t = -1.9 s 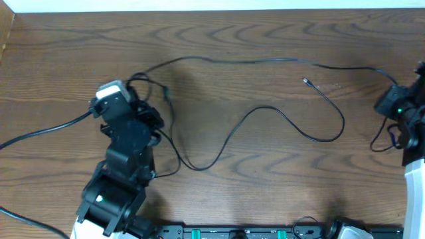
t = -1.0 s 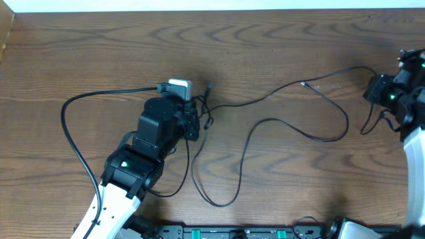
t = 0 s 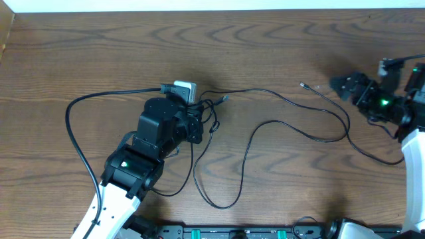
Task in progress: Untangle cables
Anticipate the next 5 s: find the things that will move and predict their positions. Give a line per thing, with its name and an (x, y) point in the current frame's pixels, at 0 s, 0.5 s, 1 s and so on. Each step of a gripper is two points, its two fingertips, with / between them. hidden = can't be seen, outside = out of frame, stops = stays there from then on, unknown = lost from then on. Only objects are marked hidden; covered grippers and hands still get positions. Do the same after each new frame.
long black cable: (244, 150) (246, 148) (247, 147) (247, 147) (249, 148) (254, 150) stops
short black USB cable: (309, 110) (314, 112) (322, 115) (329, 116) (325, 114) (317, 108) (341, 115) (348, 82) (365, 66) (389, 33) (394, 16)
robot's left gripper: (202, 106)/(203, 106) (215, 99)/(216, 100) (230, 104)/(231, 105) (232, 106)/(233, 107) (232, 111)/(233, 111) (224, 117)/(225, 118) (205, 111)/(211, 112) (203, 102)/(222, 104) (197, 106)/(226, 108) stops
robot's right gripper: (330, 81)/(350, 97) (262, 91)/(279, 108) (241, 80)/(251, 103) (211, 102)/(216, 114) (238, 119)/(238, 119) (318, 87)/(318, 87) (359, 92)/(359, 92) (348, 46)/(348, 46) (355, 9)/(355, 9) outside outside

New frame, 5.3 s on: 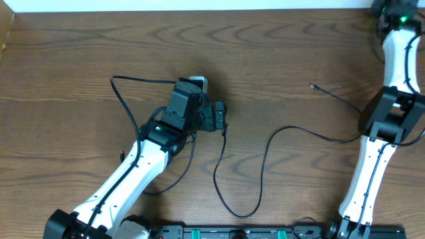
short black USB cable: (382, 33) (395, 7) (398, 31) (401, 55) (404, 58) (404, 58) (404, 58) (404, 58) (405, 51) (408, 32) (400, 50)
robot's right gripper: (389, 5)/(392, 7) (383, 14)/(412, 25) outside (393, 46)/(404, 71) (409, 34)/outside outside outside (405, 88)/(405, 88) (402, 88)/(402, 88) outside (400, 58)/(406, 62)

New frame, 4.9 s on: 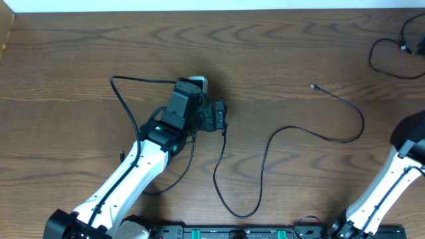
long black cable: (256, 153) (256, 153) (256, 153) (256, 153) (267, 134) (283, 120) (288, 119) (288, 121) (287, 122) (286, 123) (271, 113)
robot's left gripper: (197, 106)/(227, 108) (200, 107)/(229, 109) (183, 125)/(209, 121) (197, 128)/(198, 128) (223, 96)/(224, 96) (240, 75)/(242, 75) (261, 87)/(262, 88) (260, 89)/(261, 89) (260, 89)/(261, 89) (259, 92)/(260, 92) (249, 80)/(250, 80)
robot's right gripper: (416, 53)/(423, 57) (395, 35)/(409, 42) outside outside outside (421, 42)/outside (370, 68)/(403, 92) (352, 107)/(370, 138) (350, 120)/(361, 150) (355, 129)/(358, 141) (325, 115)/(325, 115)

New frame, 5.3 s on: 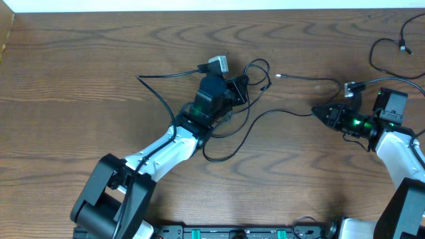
long black cable: (263, 108) (254, 121) (253, 130) (253, 133) (267, 129) (301, 86) (339, 30) (317, 20) (297, 42) (304, 42) (305, 42)
robot's left gripper: (247, 77)/(248, 77) (261, 103)/(262, 103) (266, 112)/(267, 112) (268, 113)/(269, 113) (260, 116)/(280, 113) (225, 101)/(251, 105) (194, 98)/(227, 102) (193, 98)/(226, 101) (191, 98)/(225, 101) (190, 101)/(223, 104) (190, 102)/(223, 105)
robot's right gripper: (313, 109)/(313, 109) (286, 112)/(286, 112) (283, 110)/(289, 110) (275, 112)/(286, 113) (294, 109)/(294, 109) (337, 55)/(337, 55) outside outside (332, 32)/(346, 36) (337, 29)/(367, 36) (373, 61)/(373, 61)

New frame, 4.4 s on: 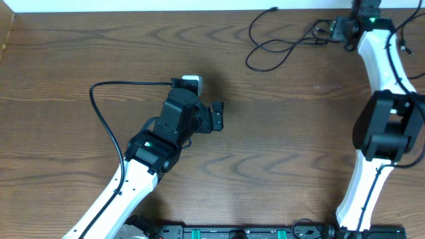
robot's right gripper: (338, 28)/(364, 35) (366, 59)/(366, 59) (381, 81)/(381, 81) (372, 69)/(372, 69) outside outside outside outside outside (399, 150)/outside (397, 202)/outside

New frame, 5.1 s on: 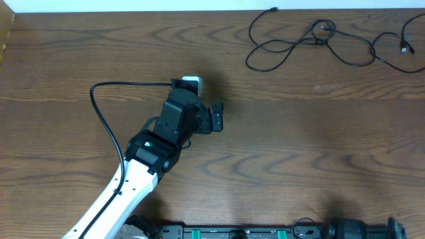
robot's right gripper: (395, 215)/outside outside outside (402, 234)/outside (384, 183)/outside (376, 234)/outside (357, 200)/outside (361, 198)/outside (354, 169)/(423, 160) (338, 134)/(393, 126) (325, 129)/(370, 122)

